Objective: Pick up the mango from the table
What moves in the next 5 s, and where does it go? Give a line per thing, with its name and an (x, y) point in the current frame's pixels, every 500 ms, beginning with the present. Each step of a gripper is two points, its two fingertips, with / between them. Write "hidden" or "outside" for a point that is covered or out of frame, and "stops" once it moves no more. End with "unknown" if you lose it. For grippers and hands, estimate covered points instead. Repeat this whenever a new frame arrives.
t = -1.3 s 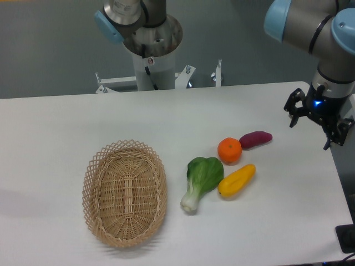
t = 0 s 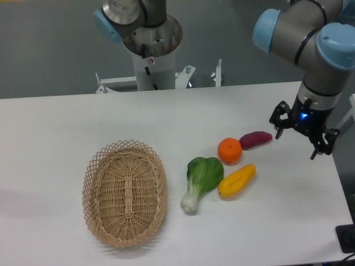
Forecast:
yellow mango: (237, 181) (237, 181) (237, 181) (237, 181) (237, 181) (236, 181) (234, 182) (237, 184) (244, 189) (247, 186) (247, 175)
gripper: (311, 156)/(279, 138) (300, 167)/(270, 148) (278, 181)/(250, 162) (263, 183)/(238, 165) (250, 185)/(227, 166) (250, 184)/(228, 165) (246, 183)/(232, 171) (246, 183)/(235, 174) (255, 191)/(241, 183) (262, 192)/(244, 185) (263, 176)/(244, 170)

